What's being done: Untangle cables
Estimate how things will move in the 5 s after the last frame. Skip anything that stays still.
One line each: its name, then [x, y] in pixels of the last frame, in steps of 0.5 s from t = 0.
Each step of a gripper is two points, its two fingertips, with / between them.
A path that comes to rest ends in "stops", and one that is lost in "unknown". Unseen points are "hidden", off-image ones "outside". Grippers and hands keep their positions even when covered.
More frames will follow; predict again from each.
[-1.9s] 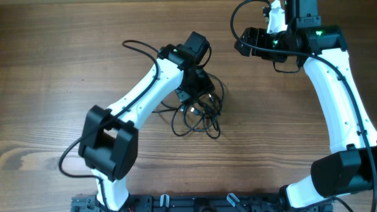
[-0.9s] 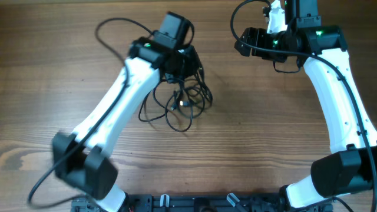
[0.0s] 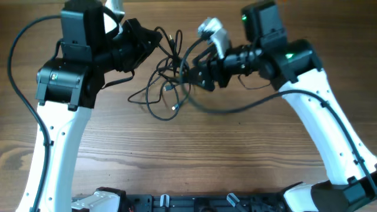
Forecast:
black USB cable: [168, 81] [168, 78] [165, 75] [244, 35] [199, 65] [172, 84] [180, 101] [181, 98] [187, 86] [191, 86] [189, 84]
long black cable: [159, 81] [158, 81] [157, 79] [229, 42] [233, 58] [222, 66] [229, 69] [229, 68] [229, 62] [229, 64] [228, 65]
short black cable: [168, 85] [168, 82] [167, 78] [193, 75] [181, 71] [154, 89] [171, 106] [171, 102] [172, 88] [177, 86] [173, 85]
robot's left gripper: [159, 36]/[159, 35] [161, 39]/[161, 39] [139, 30]/[139, 30] [97, 85]/[97, 85] [108, 73]/[108, 73] [108, 74]/[108, 74] [113, 73]/[114, 72] [145, 93]/[159, 86] [175, 55]/[175, 55] [181, 69]/[181, 69] [176, 67]/[176, 67]
robot's right gripper: [184, 77]/[194, 62] [179, 75]/[182, 67] [185, 54]/[185, 54] outside [210, 54]/[210, 53] [187, 65]/[188, 64] [193, 56]/[215, 52] [223, 39]/[246, 39] [215, 43]/[239, 41] [200, 61]/[212, 45] [172, 67]/[177, 53]

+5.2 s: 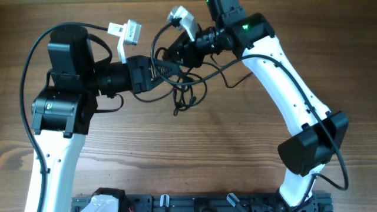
black USB cable: [186, 84] [203, 56] [181, 72] [150, 89] [147, 92] [144, 94] [163, 78] [182, 63] [189, 57] [199, 54] [227, 61]
long black cable: [227, 65] [234, 58] [222, 64] [212, 66] [212, 66] [213, 67] [218, 64] [222, 60] [223, 60] [221, 59] [225, 58]
short black cable: [168, 85] [183, 62] [156, 91] [134, 104] [126, 108] [130, 109] [137, 103] [143, 97] [148, 91] [142, 77] [132, 79]
robot's left gripper: [176, 67]/[176, 67] [165, 68]/[165, 68] [132, 90]/[132, 89] [127, 89]/[127, 89] [110, 112]/[110, 112] [116, 125]/[116, 125] [115, 124]/[115, 124] [116, 123]/[116, 123] [118, 116]/[118, 116] [102, 68]/[102, 68] [102, 89]/[102, 89]
robot's right gripper: [165, 57]/[168, 52] [222, 35]/[223, 35] [237, 40]/[244, 42] [200, 54]/[217, 52] [155, 80]/[169, 76] [130, 102]/[142, 100] [152, 88]/[153, 88] [210, 39]/[210, 39] [221, 33]/[221, 33] [254, 23]/[254, 23] [286, 36]/[287, 37]

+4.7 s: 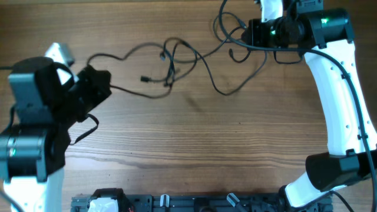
black USB cable: [201, 52] [244, 68] [219, 76] [214, 53] [241, 18] [274, 12] [316, 37] [358, 61] stops
long black cable: [219, 58] [229, 58] [218, 61] [217, 59] [220, 59] [221, 61] [221, 61] [221, 61] [221, 62] [214, 35] [272, 41]
short black cable: [137, 71] [130, 85] [139, 87] [145, 84] [151, 85] [154, 87] [154, 87] [154, 88] [139, 87] [134, 73] [128, 92]
robot's left gripper: [106, 72]/[106, 72] [69, 96]/[69, 96] [62, 90]/[62, 90] [109, 80]/[109, 80] [132, 79]/[133, 78] [133, 76]/[133, 76] [134, 76]/[134, 76] [133, 80]/[134, 80] [105, 83]/[105, 83] [105, 86]/[105, 86] [108, 95]/[108, 95]
robot's right gripper: [243, 37]/[243, 37] [334, 38]/[335, 38] [322, 32]/[323, 32] outside outside outside outside [271, 13]/[294, 16] [195, 86]/[207, 75] [205, 30]/[205, 30] outside

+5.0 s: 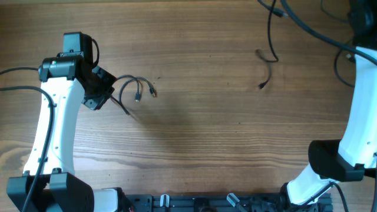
long black cable: [272, 41] [327, 52] [354, 62] [346, 66] stops
short black cable: [128, 92] [128, 92] [128, 92] [146, 88] [175, 84] [182, 91] [185, 94] stops
robot's left gripper: [108, 95]/[108, 95] [108, 93]/[108, 93] [109, 93]/[109, 93] [114, 90]/[114, 90] [170, 77]/[171, 77] [164, 82]/[179, 71] [119, 84]/[142, 64] [88, 99]/[107, 73] stops
robot's right gripper: outside outside outside outside outside outside outside [200, 45]/[228, 35] [198, 64]/[224, 53] [194, 90]/[216, 79] [192, 96]/[211, 81]

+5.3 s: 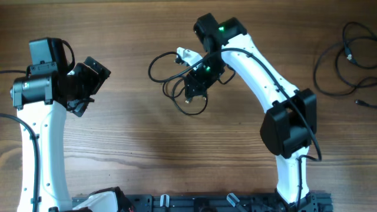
short black cable: [185, 94] hidden [332, 22] stops
robot's left gripper: [88, 99]/[107, 73] [88, 100]/[107, 73] [88, 100]/[107, 73] [88, 100]/[107, 73] [88, 100]/[107, 73] [88, 100]/[107, 73] [88, 100]/[107, 73] [88, 100]/[107, 74] [88, 100]/[107, 74] [87, 100]/[106, 74] [72, 95]/[102, 83]
robot's right gripper: [187, 95]/[194, 89] outside outside outside [290, 6]/[328, 10] [305, 17]/[338, 40] [283, 15]/[323, 12] [271, 104]/[307, 98] [265, 111]/[297, 106] stops

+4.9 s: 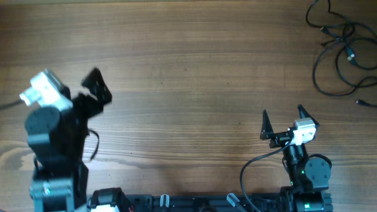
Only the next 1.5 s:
robot's left gripper: [68, 86]/[96, 70] [89, 106]/[121, 104] [97, 114]/[128, 112] [99, 116]/[129, 114]

